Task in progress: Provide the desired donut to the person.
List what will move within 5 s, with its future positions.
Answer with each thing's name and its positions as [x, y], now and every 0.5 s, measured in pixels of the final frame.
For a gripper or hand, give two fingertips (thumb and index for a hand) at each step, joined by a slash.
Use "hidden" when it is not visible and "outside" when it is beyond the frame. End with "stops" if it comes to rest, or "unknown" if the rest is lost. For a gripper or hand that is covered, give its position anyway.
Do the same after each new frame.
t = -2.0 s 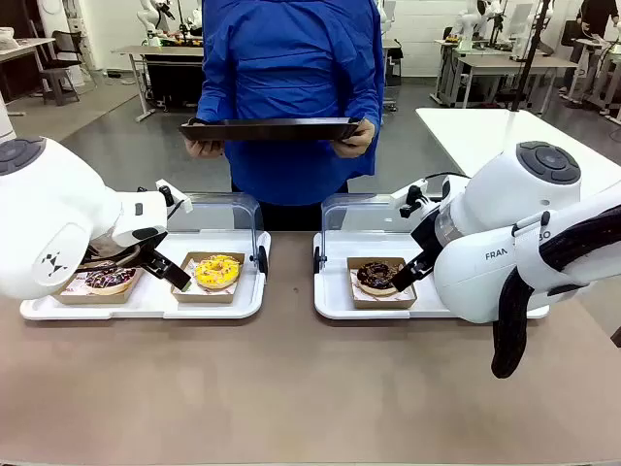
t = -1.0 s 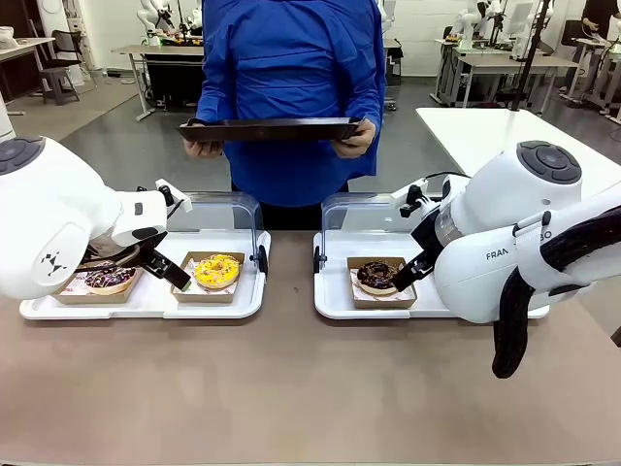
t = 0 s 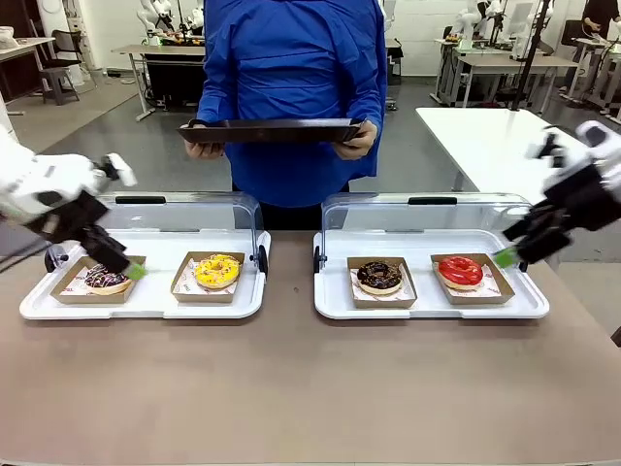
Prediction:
black serving tray: [270, 131] [271, 131] [273, 131] [283, 130] [302, 129] [323, 129] [324, 129] [320, 129] [314, 129] [313, 130] [325, 129]
hand on the left: [192, 124]/[218, 147] [192, 125]/[219, 147] [194, 125]/[220, 147] [201, 135]/[218, 156] [210, 161]/[207, 181] [217, 178]/[201, 195] stops
hand on the right: [358, 131]/[343, 143] [359, 131]/[343, 143] [355, 127]/[335, 142] [355, 122]/[331, 142] [368, 126]/[352, 143] [384, 128]/[371, 144] [387, 127]/[372, 143] [386, 126]/[368, 141] [380, 125]/[363, 141] [378, 125]/[363, 142] [385, 125]/[375, 144]
robot's left gripper: [141, 277]/[123, 254] [44, 278]/[43, 255] outside/[0, 242] outside outside outside outside outside [79, 252]/[84, 217] [136, 288]/[150, 254] [154, 286]/[168, 253]
robot's right gripper: [506, 237]/[496, 261] [539, 232]/[534, 254] [543, 212]/[537, 232] [556, 200]/[552, 222] stops

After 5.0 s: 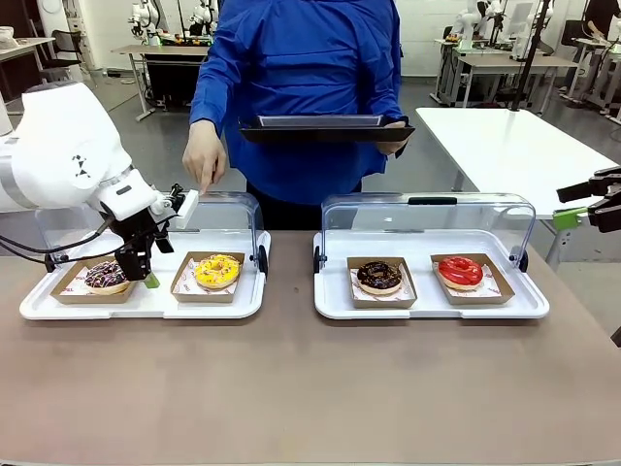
yellow donut in cardboard box: [209, 277] [209, 277] [209, 277] [209, 277] [211, 274] [185, 265] [126, 216] [113, 212] stops
black serving tray: [325, 129] [329, 128] [329, 129] [327, 128] [325, 127] [323, 128] [316, 128] [310, 132] [295, 152] [286, 176] [290, 182]
hand on the left: [215, 181]/[202, 195] [216, 182]/[202, 195] [216, 182]/[202, 195] [215, 181]/[202, 195] [214, 181]/[202, 195] [214, 180]/[202, 195] [212, 171]/[202, 192] [216, 139]/[218, 152] [217, 139]/[215, 155] [204, 156]/[199, 179] [206, 162]/[201, 187]
hand on the right: [385, 125]/[375, 144] [388, 124]/[377, 143] [388, 125]/[377, 144] [386, 123]/[376, 142] [384, 123]/[375, 141] [382, 123]/[372, 141] [378, 125]/[368, 143] [373, 129]/[365, 148] [371, 143]/[367, 166] [378, 160]/[379, 184] [386, 168]/[386, 189]
robot's left gripper: [154, 286]/[168, 253] [169, 299]/[182, 267] [177, 298]/[185, 279] [180, 299]/[185, 284] [182, 296]/[183, 295] [157, 285]/[157, 284] [89, 247]/[89, 247] [66, 242]/[66, 241] stops

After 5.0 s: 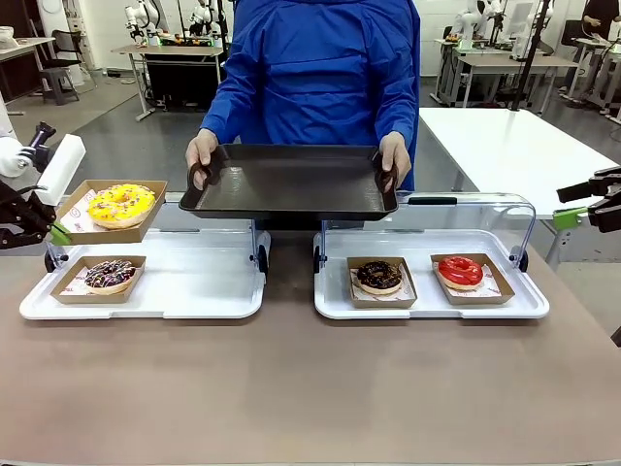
yellow donut in cardboard box: [111, 212] [123, 186] [215, 147] [223, 160] [231, 173] [236, 181] [239, 174] [244, 154] [248, 145] stops
black serving tray: [290, 182] [288, 182] [287, 183] [287, 183] [286, 183] [286, 183] [288, 175] [291, 155] [292, 149] stops
hand on the left: [206, 162]/[201, 187] [198, 158]/[198, 187] [198, 160]/[197, 189] [198, 160]/[197, 189] [197, 160]/[196, 189] [197, 160]/[196, 188] [201, 153]/[199, 179] [211, 140]/[205, 159] [215, 136]/[206, 151] stops
hand on the right: [386, 168]/[386, 189] [385, 164]/[384, 188] [386, 162]/[384, 188] [385, 162]/[384, 188] [385, 161]/[383, 187] [384, 161]/[382, 186] [384, 153]/[381, 179] [374, 141]/[380, 159] [372, 142]/[379, 154] [372, 146]/[378, 154] [370, 147]/[376, 157]
robot's left gripper: [65, 241]/[65, 240] [82, 214]/[83, 213] [184, 160]/[184, 160] [210, 172]/[210, 172] [209, 188]/[218, 166] [204, 189]/[213, 170] [198, 189]/[211, 165] [198, 190]/[211, 165] [198, 190]/[211, 165] [160, 187]/[174, 161] [62, 225]/[69, 193]

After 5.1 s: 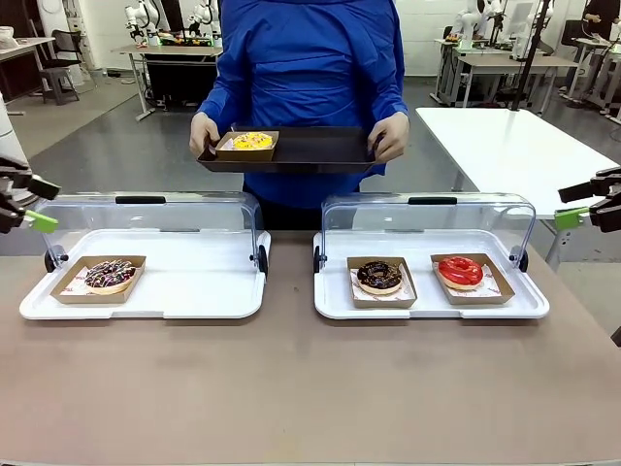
yellow donut in cardboard box: [246, 147] [239, 146] [225, 139] [216, 135] [210, 134] [217, 134] [224, 135] stops
black serving tray: [288, 149] [278, 149] [263, 143] [253, 139] [246, 139] [255, 140] [261, 141] stops
hand on the left: [216, 138]/[203, 153] [208, 137]/[195, 151] [195, 132]/[182, 145] [187, 129]/[174, 141] [181, 128]/[169, 139] [190, 127]/[176, 138] [196, 127]/[183, 138] stops
hand on the right: [370, 148]/[376, 157] [359, 147]/[364, 157] [354, 143]/[359, 159] [357, 154]/[366, 173] [363, 177]/[374, 194] stops
robot's left gripper: [53, 228]/[56, 196] [17, 209]/[6, 183] stops
robot's right gripper: [560, 198]/[556, 220] [560, 198]/[556, 220] [560, 198]/[556, 220] [560, 198]/[556, 220] [560, 198]/[556, 220] [560, 198]/[556, 220] [505, 188]/[503, 219] [421, 245]/[421, 284] [400, 278]/[402, 317] [401, 270]/[405, 306] [407, 288]/[408, 296]

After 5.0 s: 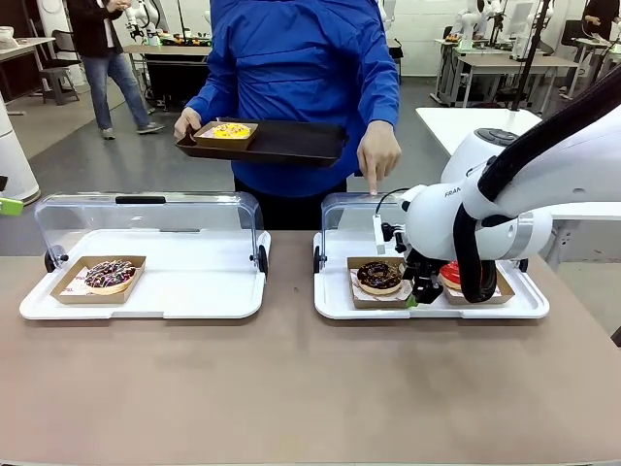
yellow donut in cardboard box: [225, 135] [227, 136] [227, 136] [228, 136] [230, 138] [237, 141] [239, 140] [231, 157] [226, 174] [229, 178] [230, 180]
chocolate donut in cardboard box: [381, 282] [379, 280] [382, 277] [400, 262] [418, 241] [434, 206] [432, 211] [432, 211] [432, 211] [432, 211] [411, 200]
black serving tray: [263, 143] [264, 144] [264, 144] [264, 144] [267, 145] [275, 147] [277, 145] [276, 160] [273, 176] [274, 180] [276, 182]
hand on the left: [198, 127]/[184, 138] [199, 127]/[184, 139] [199, 127]/[184, 139] [200, 128]/[185, 139] [202, 129]/[188, 140] [207, 131]/[193, 145] [206, 128]/[194, 145] [188, 141]/[189, 163] [179, 155]/[185, 179] [181, 158]/[187, 184] [181, 160]/[189, 185]
hand on the right: [364, 174]/[374, 194] [364, 174]/[374, 194] [364, 174]/[374, 194] [358, 164]/[361, 184] [352, 154]/[352, 172] [346, 144]/[357, 158] [355, 140]/[362, 155] [367, 147]/[370, 167] [369, 161]/[373, 182] [371, 166]/[375, 187] [374, 167]/[378, 188]
robot's right gripper: [407, 288]/[408, 296] [407, 294]/[409, 300] [408, 297]/[408, 298] [423, 274]/[423, 274] [462, 256]/[463, 257] [489, 227]/[489, 227] [486, 232]/[486, 232] stops

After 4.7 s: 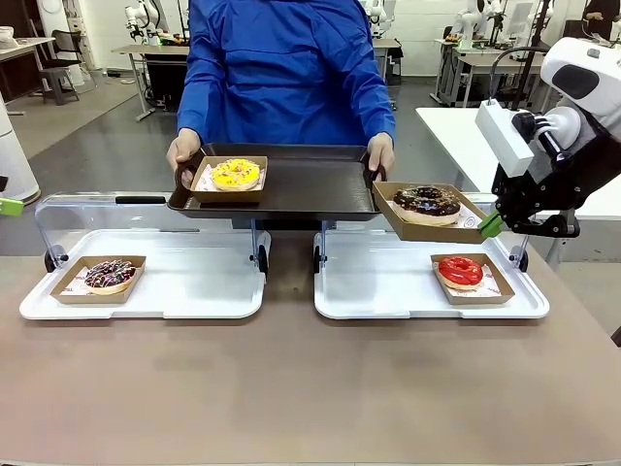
yellow donut in cardboard box: [230, 180] [230, 181] [230, 181] [230, 181] [231, 180] [231, 177] [232, 162] [342, 152] [448, 155] [522, 173] [542, 183]
chocolate donut in cardboard box: [432, 211] [398, 192] [352, 174] [324, 167] [323, 174] [322, 174] [316, 159] [399, 140] [466, 135] [503, 152] [516, 161]
black serving tray: [275, 182] [278, 183] [278, 183] [279, 183] [279, 183] [278, 180] [277, 163] [375, 150] [462, 149] [515, 165] [530, 175]
hand on the left: [181, 159]/[188, 184] [181, 160]/[189, 185] [181, 160]/[189, 185] [182, 160]/[190, 185] [182, 160]/[190, 185] [184, 157]/[191, 182] [186, 145]/[193, 168] [293, 140]/[316, 166] [419, 154]/[434, 172] [527, 185]/[517, 190] [541, 188]/[534, 195]
hand on the right: [373, 168]/[376, 187] [375, 166]/[378, 188] [375, 167]/[377, 191] [376, 168]/[377, 192] [376, 168]/[377, 192] [376, 163]/[376, 187] [365, 148]/[367, 172] [416, 129]/[424, 140] [458, 125]/[468, 127] [480, 137]/[488, 139] [485, 138]/[495, 141]
robot's right gripper: [486, 232]/[486, 232] [447, 211]/[448, 211] [350, 171]/[350, 171] [348, 178]/[348, 178] [346, 157]/[346, 191] [340, 157]/[343, 189] [338, 156]/[342, 191] [339, 153]/[343, 187] [338, 153]/[343, 187] [360, 150]/[355, 181] [487, 174]/[477, 193]

